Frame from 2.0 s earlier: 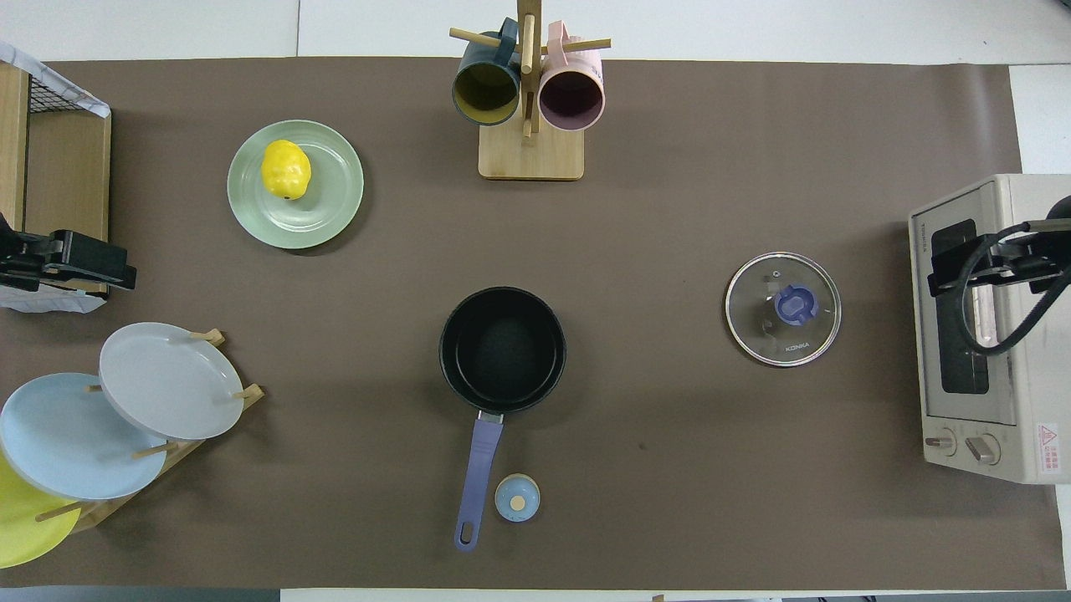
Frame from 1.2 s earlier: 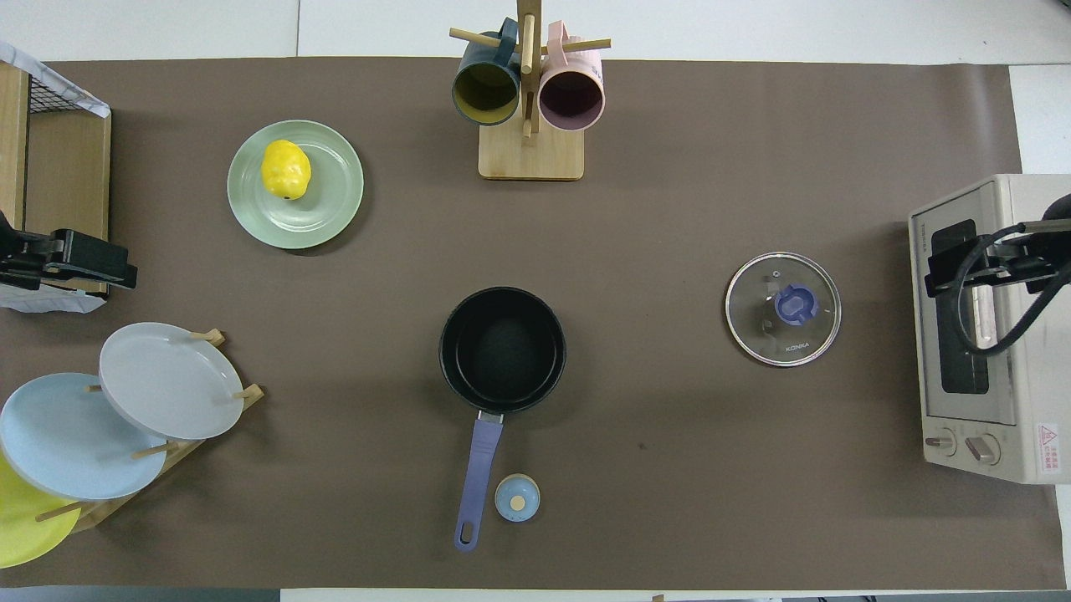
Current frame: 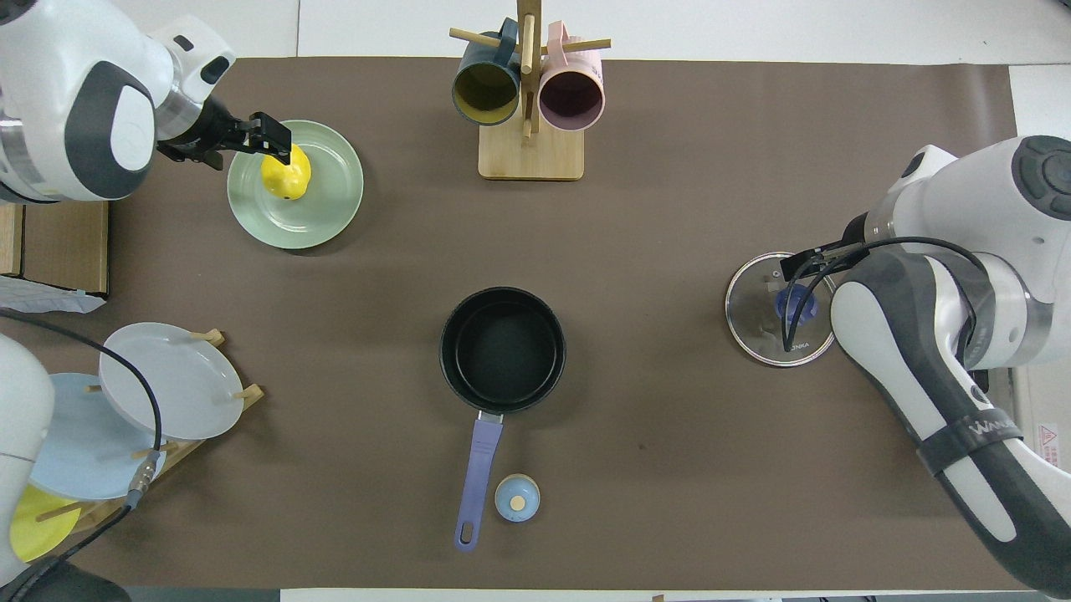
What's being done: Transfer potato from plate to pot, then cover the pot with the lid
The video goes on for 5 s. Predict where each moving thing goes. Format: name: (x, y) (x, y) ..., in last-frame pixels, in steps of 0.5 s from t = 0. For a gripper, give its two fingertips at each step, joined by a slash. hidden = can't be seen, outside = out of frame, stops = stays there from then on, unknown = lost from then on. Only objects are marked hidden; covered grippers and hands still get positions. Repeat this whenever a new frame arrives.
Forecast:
yellow potato: (286, 169) (286, 171) (287, 172) (288, 172) (328, 216) (463, 331) (494, 352) (497, 355) (499, 363) hidden hidden
glass lid with blue knob: (782, 309) (782, 309) (782, 309) (782, 309) (782, 309) (782, 309) (780, 309) (777, 309) (768, 299) (726, 301) (703, 297)
robot's left gripper: (297, 156)/(238, 163) (305, 151)/(248, 160) (307, 158)/(256, 167) (302, 151)/(265, 157) (346, 191)/(298, 203) (489, 319)/(444, 329) (511, 325)/(470, 334) (513, 339)/(475, 346) (516, 348)/(479, 355) (522, 349)/(479, 356) (509, 321)/(446, 333)
robot's right gripper: (850, 259)/(788, 274) (835, 281)/(776, 294) (821, 288)/(762, 301) (820, 291)/(762, 304) (819, 297)/(761, 310) (819, 299)/(762, 312) (814, 299)/(765, 313) (807, 303)/(769, 315) (798, 286)/(758, 301) (753, 286)/(710, 299) (737, 281)/(692, 295)

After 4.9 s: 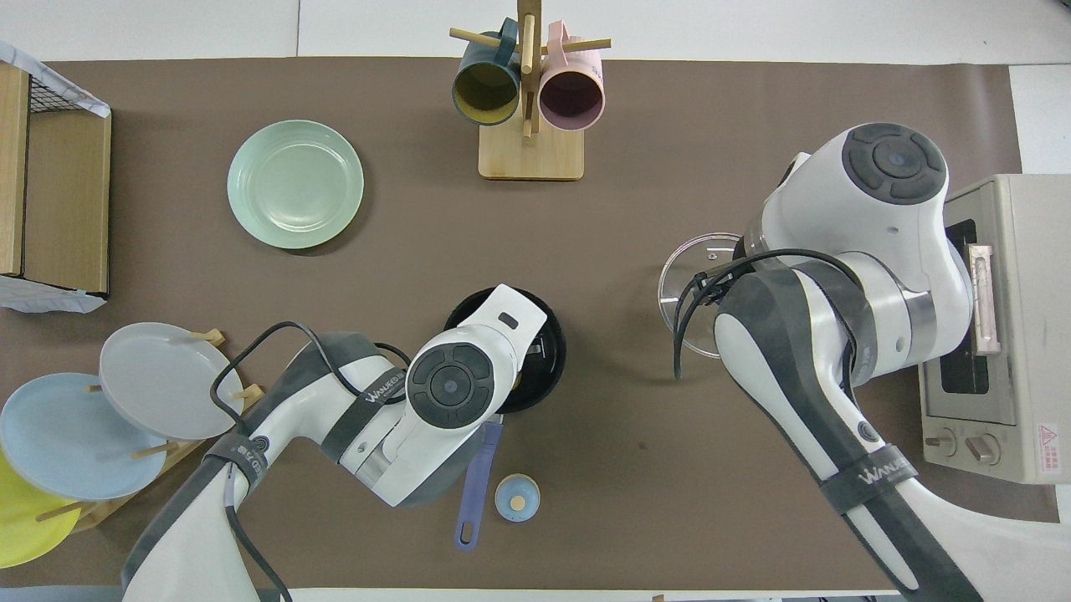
glass lid with blue knob: (721, 296) (647, 301) hidden hidden hidden hidden hidden hidden hidden hidden (502, 351)
robot's left gripper: (522, 335)/(461, 346) (413, 277)/(339, 291) (192, 264)/(108, 265) (156, 285)/(69, 284) (151, 301)/(62, 300) (148, 288)/(59, 286) (139, 310)/(48, 308) (133, 309)/(41, 312) (128, 301)/(36, 305) (124, 283)/(32, 287) (122, 283)/(29, 287)
robot's right gripper: (749, 282)/(705, 296) (676, 293)/(630, 304) (549, 355)/(499, 362) (533, 342)/(485, 349) (523, 345)/(477, 350) (524, 349)/(477, 354) (525, 350)/(479, 355) (523, 348)/(477, 353) (523, 348)/(478, 353) (533, 347)/(467, 354) (543, 331)/(475, 337)

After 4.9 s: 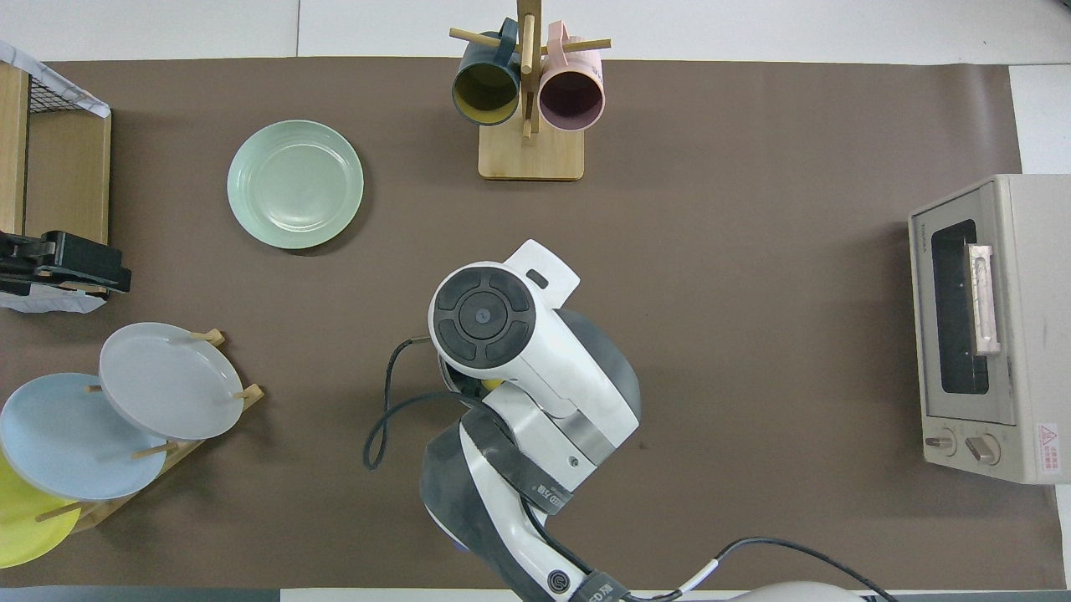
robot's right gripper: (539, 335)/(471, 341) (657, 260)/(579, 265) (865, 228)/(777, 235) (946, 257)/(851, 262) (982, 277)/(887, 281) (994, 291)/(900, 295) (1006, 289)/(912, 291) (1026, 285)/(931, 285) (1020, 278)/(925, 278) (1014, 269)/(920, 269) (1014, 267)/(919, 268)

